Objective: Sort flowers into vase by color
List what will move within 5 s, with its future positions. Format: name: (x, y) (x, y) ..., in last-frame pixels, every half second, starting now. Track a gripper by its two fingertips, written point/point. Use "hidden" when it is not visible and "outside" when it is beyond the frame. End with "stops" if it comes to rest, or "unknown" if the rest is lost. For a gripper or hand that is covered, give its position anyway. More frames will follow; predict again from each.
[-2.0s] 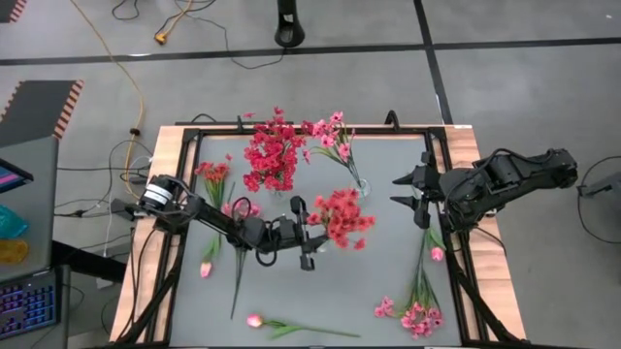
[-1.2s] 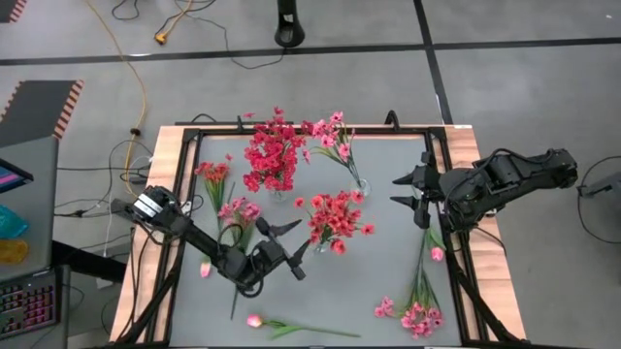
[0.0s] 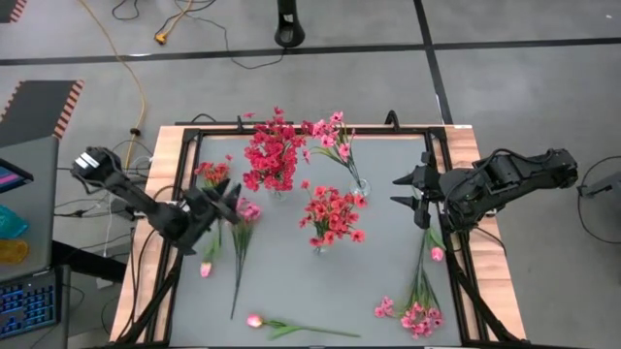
coral red flower bunch: (214, 184) (214, 184) (214, 184) (214, 184) (214, 184) (214, 184) (214, 184) (214, 184) (215, 184) (215, 179) (215, 168)
robot's left gripper: (230, 179)/(241, 185) (218, 164)/(228, 167) (236, 171)/(244, 177) (242, 173)/(252, 181) (210, 184)/(224, 186) (209, 189)/(224, 190) (209, 190)/(223, 193) (208, 190)/(221, 195) (208, 189)/(221, 194) (217, 190)/(218, 190) (217, 183)/(217, 183)

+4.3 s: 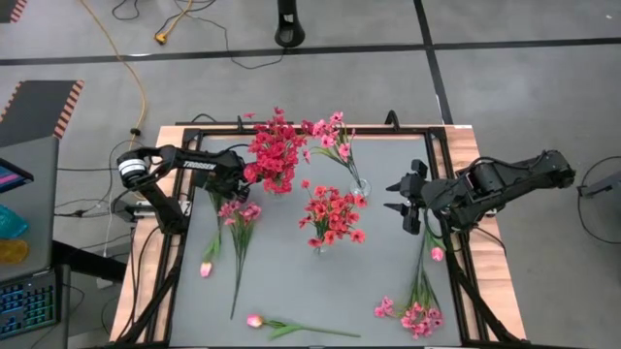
coral red flower bunch: (215, 184) (215, 172) (213, 159) (209, 142) (217, 137) (233, 156) (256, 189) (280, 221) (296, 241) (307, 226) (312, 224)
robot's left gripper: (214, 190)/(220, 192) (216, 187)/(216, 187) (217, 174)/(218, 174) (213, 154)/(213, 154) (229, 151)/(229, 151) (247, 175)/(247, 175) (266, 202)/(266, 202) (296, 231)/(296, 231) (313, 243)/(313, 243) (317, 231)/(317, 231) (316, 225)/(318, 232)

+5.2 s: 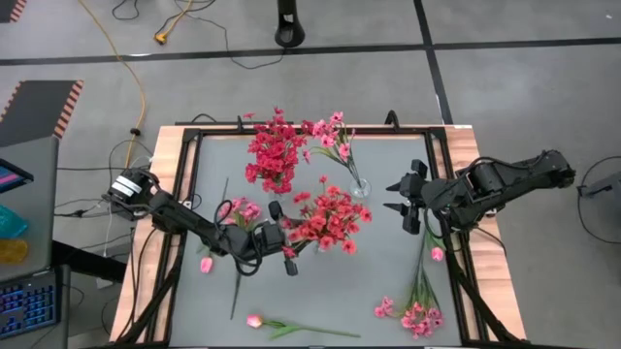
pink flower bunch: (416, 304) (416, 304) (416, 304) (416, 304) (416, 304) (416, 304) (416, 304) (411, 298) (406, 286) (406, 249) (406, 213)
robot's left gripper: (315, 222)/(319, 234) (302, 225)/(308, 242) (288, 231)/(293, 249) (285, 233)/(290, 250) (285, 233)/(290, 250) (287, 239)/(291, 257) stops
robot's right gripper: (384, 205)/(387, 190) (385, 206)/(388, 192) (391, 221)/(390, 206) (420, 255)/(413, 240) (426, 273)/(418, 259) (425, 275)/(415, 263) (427, 275)/(417, 264) (424, 273)/(421, 269) (425, 270)/(424, 269) (414, 256)/(413, 255) (413, 225)/(413, 223)

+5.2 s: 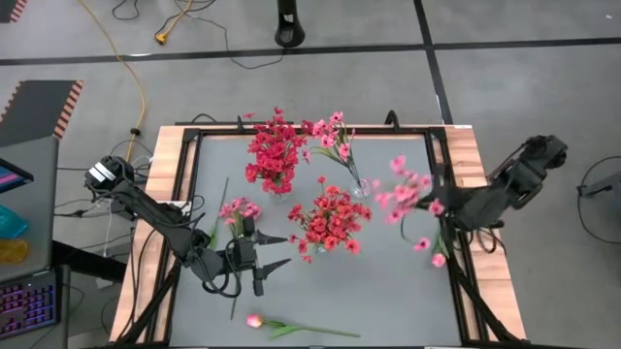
pink flower bunch: (406, 198) (404, 182) (402, 167) (395, 163) (392, 162) (387, 164) stops
robot's right gripper: (412, 207)/(412, 206) (402, 180)/(402, 179) (383, 175)/(383, 174) (380, 172)/(380, 171) (378, 173)/(379, 171) (375, 176)/(377, 172) (375, 183)/(380, 173) (394, 183)/(399, 171) (422, 214)/(422, 202) (433, 226)/(430, 216) (439, 238)/(434, 229)

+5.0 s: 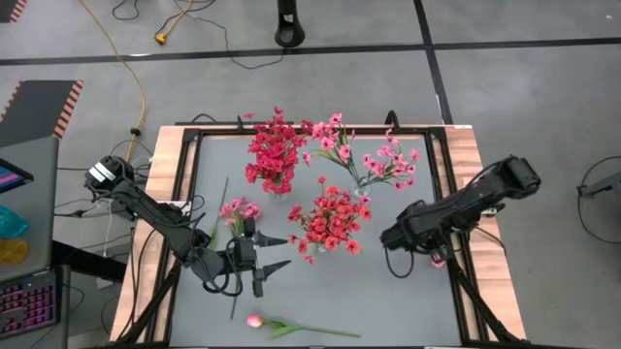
pink tulip: (439, 238) (439, 238) (439, 238) (437, 240) (428, 254) (393, 272) (350, 293) (322, 308) (317, 306) (309, 296) (309, 297)
robot's left gripper: (288, 243)/(291, 260) (289, 245)/(291, 263) (289, 245)/(291, 263) (289, 247)/(291, 265) (289, 247)/(291, 265) (290, 249)/(292, 268) (290, 253)/(291, 272) (290, 253)/(291, 272) (283, 261)/(282, 280) (269, 267)/(269, 283) (241, 261)/(249, 270)
robot's right gripper: (439, 238)/(434, 229) (448, 248)/(442, 240) (446, 254)/(439, 247) (443, 261)/(436, 254) (435, 266)/(431, 263) (390, 292)/(388, 289) (322, 308)/(321, 304) (300, 312)/(299, 309) (300, 317)/(296, 306) (302, 320)/(296, 304) (318, 329)/(311, 313)

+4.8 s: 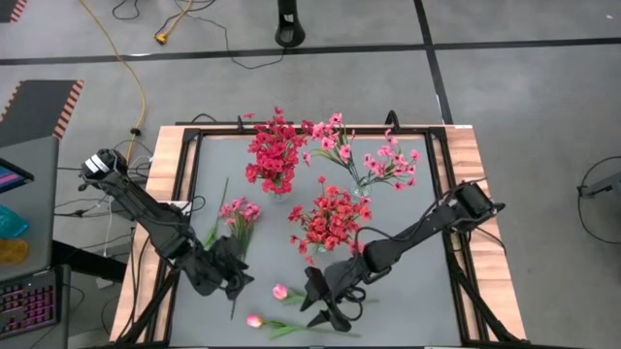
pink flower bunch: (241, 233) (241, 233) (241, 233) (245, 231) (261, 240) (262, 263) (259, 281) (264, 278) (287, 249) (306, 234) (311, 232)
robot's left gripper: (249, 268)/(255, 279) (237, 254)/(247, 260) (236, 250)/(247, 256) (242, 251)/(246, 253) (249, 258)/(249, 259) (254, 289)/(254, 289) (229, 307)/(229, 307) (243, 299)/(243, 299) (273, 270)/(273, 270) (290, 256)/(290, 256) (293, 257)/(293, 257)
robot's right gripper: (308, 328)/(302, 312) (327, 322)/(322, 304) (335, 322)/(331, 302) (335, 320)/(330, 300) (331, 319)/(327, 299) (330, 321)/(326, 301) (329, 321)/(326, 301) (323, 317)/(319, 298) (309, 301)/(304, 279) (297, 277)/(295, 255) (297, 275)/(294, 253)

